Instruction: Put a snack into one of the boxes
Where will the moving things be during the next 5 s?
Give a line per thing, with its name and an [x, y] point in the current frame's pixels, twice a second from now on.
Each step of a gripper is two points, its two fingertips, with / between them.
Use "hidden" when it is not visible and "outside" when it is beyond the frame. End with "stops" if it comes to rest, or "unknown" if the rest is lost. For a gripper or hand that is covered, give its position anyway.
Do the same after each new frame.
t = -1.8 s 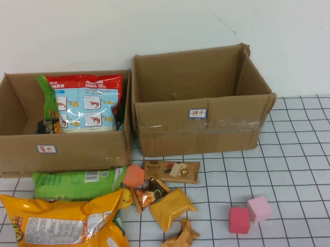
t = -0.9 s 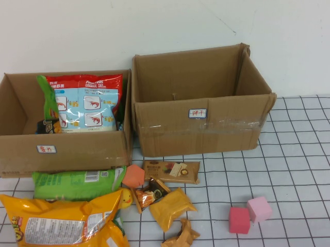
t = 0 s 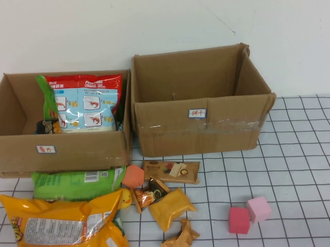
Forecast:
large orange chip bag: [68, 228] [68, 228] [68, 228] [68, 228] [67, 230] [67, 232] [65, 223] [61, 205] [62, 199] [59, 200] [58, 201]
robot's left gripper: outside outside outside/[33, 202] [11, 203]/[46, 189] [18, 216]/[52, 201] [35, 217]/[42, 214] [36, 199]/[37, 199] [36, 164]/[36, 164] [45, 165]/[45, 165] [35, 169]/[60, 167] [30, 168]/[61, 166]

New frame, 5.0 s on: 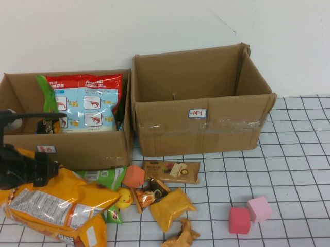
large orange chip bag: [58, 201] [56, 216] [58, 176] [56, 127] [43, 61] [37, 81] [30, 101] [25, 108] [25, 105] stops
robot's left gripper: [30, 168]/[61, 166] [48, 179]/[54, 178] [57, 155]/[57, 155] [41, 74]/[41, 74] [10, 10]/[10, 10] outside [20, 58]/[20, 58] [20, 61]/[27, 60] outside outside [12, 176]/[12, 176]

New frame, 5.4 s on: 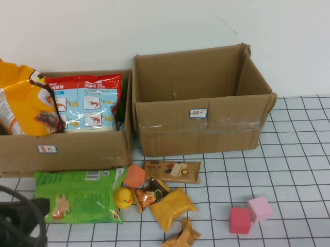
crumpled orange snack packet: [181, 238] [181, 238] [181, 238] [181, 238] [181, 238] [181, 238] [181, 238] [176, 233] [169, 226] [163, 220] [166, 86]
robot's left gripper: [49, 203]/[49, 203] [33, 198]/[33, 198] outside outside outside [11, 231]/[12, 231] [24, 243]/[25, 243] [26, 245]/[26, 245] stops
robot's right gripper: outside outside outside outside [284, 213]/[284, 213] [222, 233]/[215, 209] outside/[188, 225] outside/[183, 225] outside/[177, 234] [168, 218]/[168, 217] [176, 91]/[177, 90]

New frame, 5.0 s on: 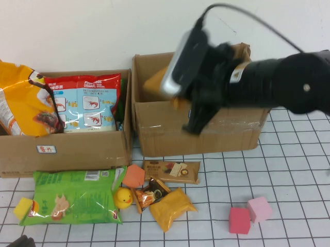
crumpled orange snack packet: [166, 86] [189, 84] hidden hidden hidden hidden hidden hidden hidden hidden hidden
flat yellow-orange snack packet: [172, 208] [172, 208] [172, 208] [172, 208] [172, 208] [180, 168] [189, 118] [199, 68] hidden hidden hidden
robot's left gripper: [28, 244]/[28, 244] [28, 244]/[28, 244] [28, 244]/[28, 244] [28, 244]/[28, 244] outside [8, 231]/[8, 231] [8, 231]/[8, 231] [8, 231]/[8, 231] [14, 232]/[15, 232] [31, 245]/[31, 245] outside
robot's right gripper: [176, 91]/[177, 90] [189, 59]/[200, 50] [207, 81]/[208, 78] [188, 181]/[188, 181] [181, 218]/[171, 199] [184, 218]/[174, 194] [182, 191]/[178, 176] [203, 78]/[211, 64] [206, 79]/[223, 62] [248, 19]/[248, 18] outside

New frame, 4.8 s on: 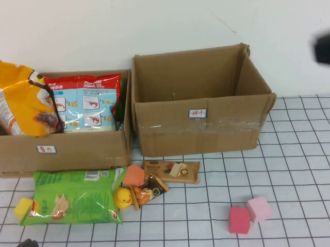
robot's left gripper: outside outside outside outside outside outside outside outside [15, 239]/[15, 239] outside outside
robot's right gripper: [320, 49]/[320, 48] outside outside outside outside stops

